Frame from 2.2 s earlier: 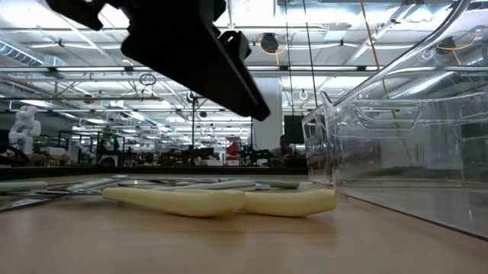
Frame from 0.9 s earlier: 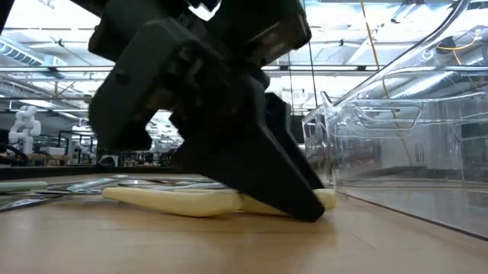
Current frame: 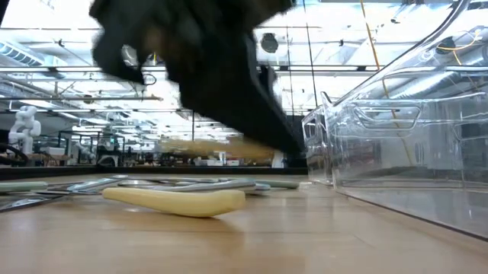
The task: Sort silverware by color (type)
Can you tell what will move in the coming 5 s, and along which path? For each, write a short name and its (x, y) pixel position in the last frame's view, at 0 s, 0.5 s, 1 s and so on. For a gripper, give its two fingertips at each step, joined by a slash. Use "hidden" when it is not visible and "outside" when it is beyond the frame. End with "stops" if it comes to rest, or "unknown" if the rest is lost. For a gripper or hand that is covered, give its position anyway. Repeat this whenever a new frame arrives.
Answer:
yellow-handled knife: (235, 148) (126, 11) (174, 9) (207, 9) (214, 11) (217, 11) (239, 14) hidden hidden hidden hidden
robot's left gripper: (300, 150)/(295, 152) outside outside outside outside outside outside outside outside (202, 48)/(192, 31) (198, 67)/(187, 56)

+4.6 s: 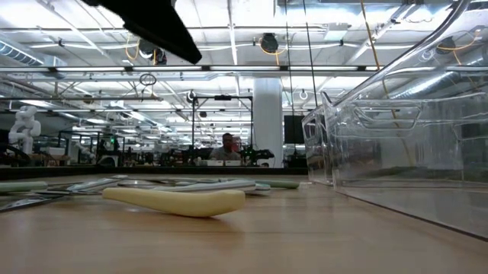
robot's left gripper: (201, 60)/(190, 48) (198, 67)/(187, 56) (198, 67)/(187, 56) (198, 68)/(187, 56) (198, 67)/(187, 56) (198, 68)/(187, 56) (198, 68)/(187, 56) (202, 66)/(191, 55) (205, 68)/(195, 58) (180, 84)/(142, 76) (158, 139)/(97, 143)

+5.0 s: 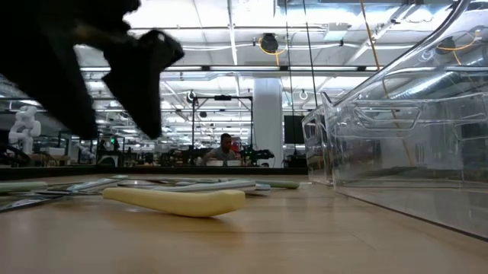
yellow-handled knife: (152, 200) (152, 200) (154, 199) (156, 185) (179, 117) (218, 27) (246, 21) (252, 5) hidden hidden hidden
white-handled utensil: (187, 186) (187, 186) (187, 186) (180, 185) (175, 190) stops
robot's left gripper: (158, 139)/(97, 143) (154, 177)/(118, 188) (144, 214)/(120, 228) (140, 216)/(133, 220) (189, 118)/(185, 119) outside outside outside outside outside outside

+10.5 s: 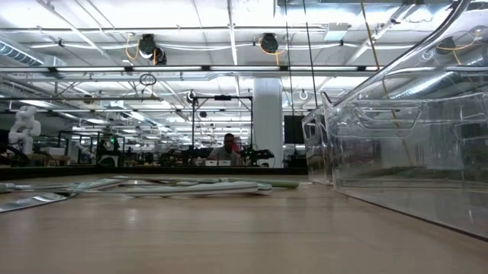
robot's left gripper: outside outside (215, 34)/(215, 19) (200, 79)/(202, 76) (191, 100)/(191, 98) (203, 130)/(206, 133) (181, 152)/(182, 160) (169, 134)/(166, 150) (167, 147)/(163, 163) (163, 172)/(159, 186) (164, 179)/(160, 193)

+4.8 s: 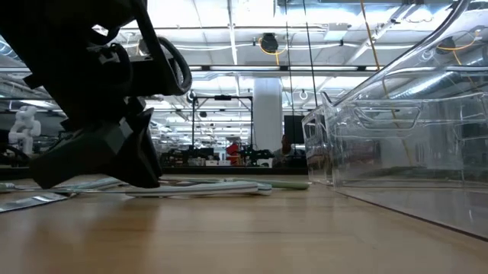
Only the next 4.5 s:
green-handled knife: (223, 183) (221, 170) (219, 141) (212, 57) (200, 2) hidden hidden hidden (255, 6) (324, 18)
robot's left gripper: (161, 177)/(157, 190) (163, 183)/(161, 188) (160, 151)/(160, 152) (175, 72)/(175, 72) (215, 5)/(215, 5) outside outside outside (269, 9)/(270, 9) (293, 37)/(293, 37)

